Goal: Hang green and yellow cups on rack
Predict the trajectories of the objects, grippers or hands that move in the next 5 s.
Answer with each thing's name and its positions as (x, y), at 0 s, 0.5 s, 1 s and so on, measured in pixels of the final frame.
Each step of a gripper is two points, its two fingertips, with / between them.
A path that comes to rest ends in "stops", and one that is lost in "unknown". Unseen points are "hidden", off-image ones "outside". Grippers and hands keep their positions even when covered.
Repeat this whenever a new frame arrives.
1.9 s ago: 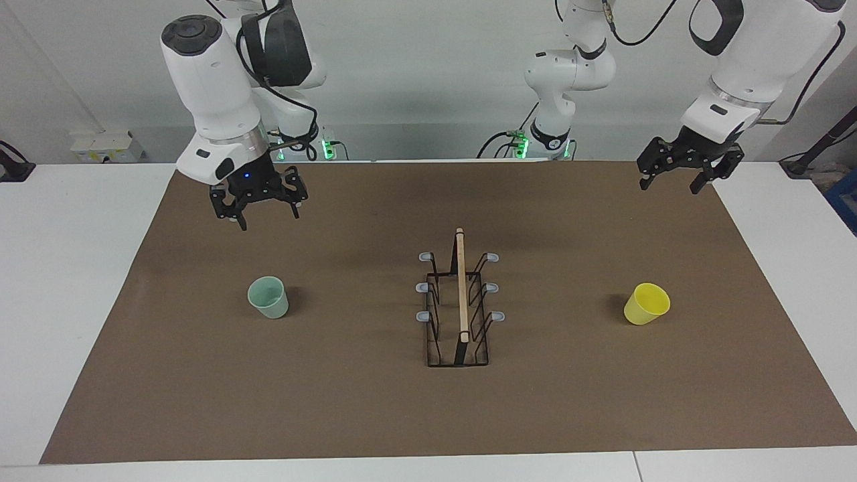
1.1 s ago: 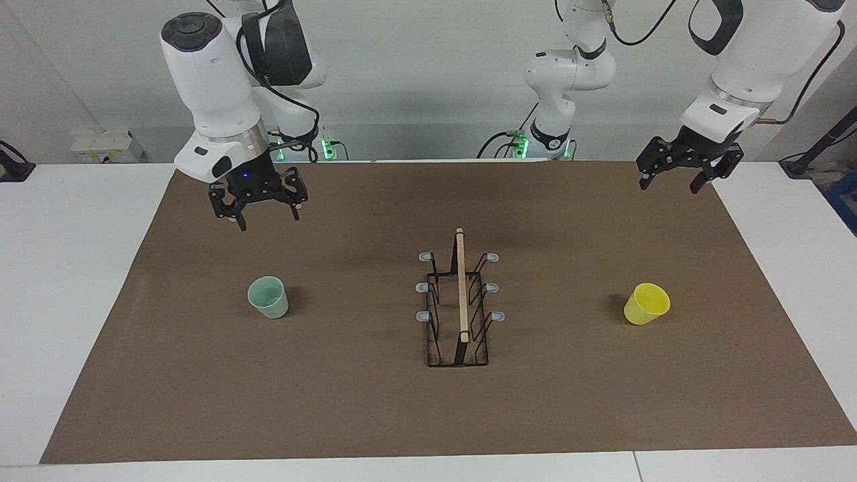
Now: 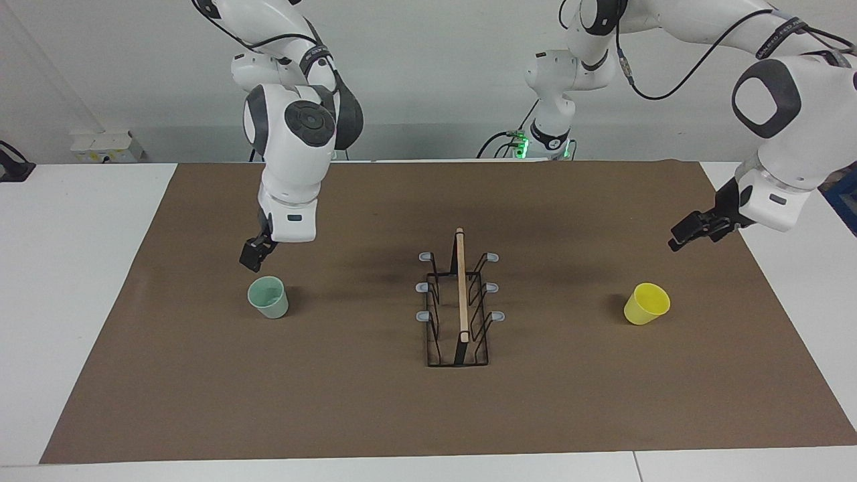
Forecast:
green cup: (268, 297) (268, 297) (268, 297) (268, 297) (268, 297) (267, 297) (266, 297) (265, 296) (261, 295) (264, 287) (281, 270)
yellow cup: (647, 304) (647, 304) (647, 304) (647, 304) (647, 304) (647, 304) (647, 304) (647, 304) (645, 305) (645, 306) (669, 290)
robot's left gripper: (675, 246)/(712, 237) (690, 296)/(711, 274) (717, 337)/(715, 303) (724, 348)/(708, 311) (712, 345)/(691, 309) (693, 321)/(669, 289) (668, 313)/(644, 282) (654, 324)/(626, 296) (652, 330)/(622, 302) (637, 336)/(615, 316) (680, 320)/(656, 301)
robot's right gripper: (254, 268)/(284, 241) (270, 284)/(289, 255) (281, 308)/(298, 280) (297, 313)/(310, 287) (285, 319)/(295, 291) (277, 321)/(284, 292) (275, 317)/(281, 288) (269, 318)/(275, 288) (263, 317)/(267, 296) (264, 312)/(270, 292) (276, 293)/(289, 274)

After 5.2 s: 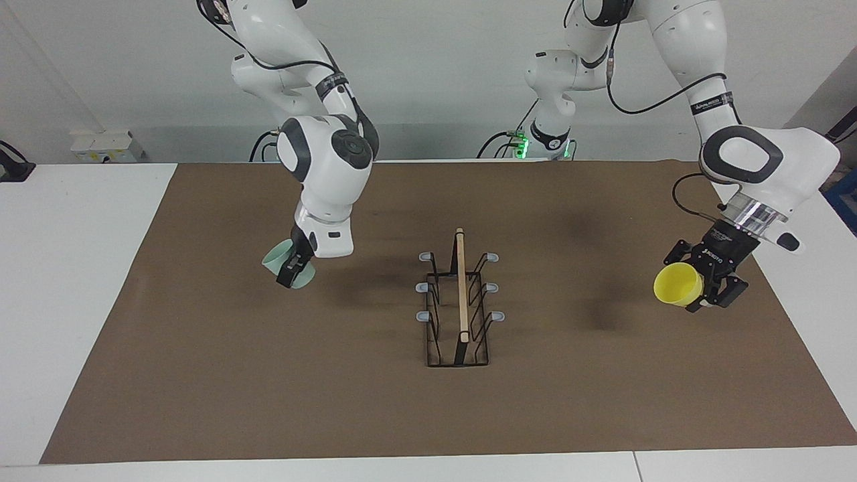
green cup: (288, 264) (335, 253) (360, 249) (401, 240) (419, 232) (427, 232) (428, 236) (430, 239) (437, 241) (438, 247) (435, 250)
yellow cup: (679, 284) (648, 279) (638, 288) (610, 291) (578, 289) (543, 274) (520, 261) (500, 252) (488, 261) (485, 269) (485, 269)
robot's left gripper: (690, 310)/(667, 291) (656, 305)/(650, 286) (637, 312)/(644, 295) (606, 314)/(624, 300) (564, 310)/(588, 298) (530, 295)/(555, 284) (504, 275)/(528, 266) (494, 270)/(517, 261) (485, 267)/(515, 256) (495, 269)/(529, 255) (548, 279)/(587, 263)
robot's right gripper: (289, 284)/(305, 265) (325, 272)/(346, 251) (353, 272)/(376, 249) (400, 265)/(422, 238) (418, 250)/(438, 224) (430, 250)/(448, 228) (431, 255)/(449, 233) (430, 255)/(448, 234) (438, 257)/(456, 235) (440, 266)/(459, 244) (435, 269)/(453, 247)

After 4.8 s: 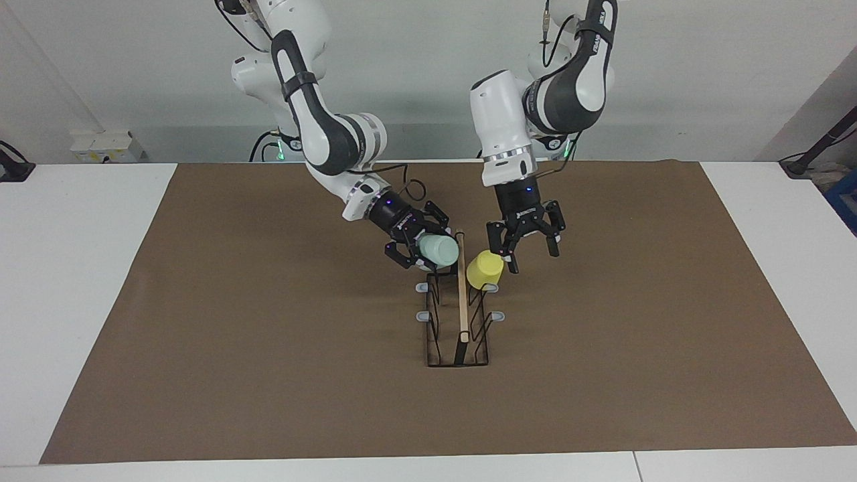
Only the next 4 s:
green cup: (437, 250) (432, 249) (431, 257) (431, 267) stops
robot's left gripper: (519, 273)/(556, 258) (580, 282)/(622, 268) (632, 266)/(676, 259) (684, 221)/(731, 221) (679, 199)/(725, 201) (661, 192)/(707, 195) (663, 186)/(710, 189) stops
robot's right gripper: (438, 268)/(456, 246) (433, 265)/(450, 244) (425, 266)/(451, 236) (411, 271)/(440, 244) (381, 280)/(409, 257) (337, 293)/(358, 264) (284, 275)/(304, 239) (256, 262)/(286, 227) (247, 248)/(285, 220)

